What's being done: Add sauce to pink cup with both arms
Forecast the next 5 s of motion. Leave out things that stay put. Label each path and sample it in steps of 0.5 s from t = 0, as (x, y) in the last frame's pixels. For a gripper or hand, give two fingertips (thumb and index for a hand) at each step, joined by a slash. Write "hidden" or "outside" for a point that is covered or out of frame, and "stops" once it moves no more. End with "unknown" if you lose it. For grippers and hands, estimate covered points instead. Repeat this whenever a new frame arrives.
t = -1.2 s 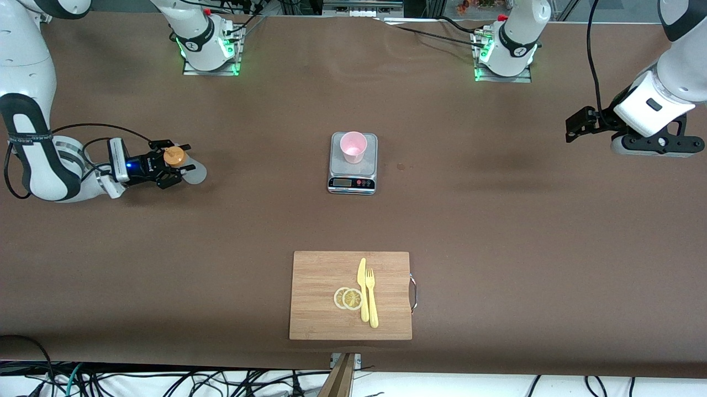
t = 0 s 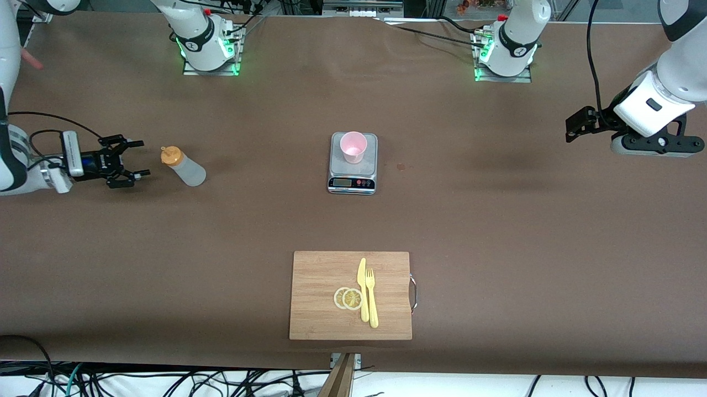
human hand: (15, 57)/(41, 67) (61, 12)/(90, 24) (57, 2)/(86, 13) outside outside outside outside outside outside outside outside
robot's right gripper: (148, 170)/(142, 144) (108, 167)/(102, 137) (78, 158)/(75, 123) (62, 152)/(70, 113) (39, 142)/(65, 105) (26, 124)/(71, 99) (26, 95)/(76, 82) (28, 79)/(81, 72) (25, 92)/(79, 84) stops

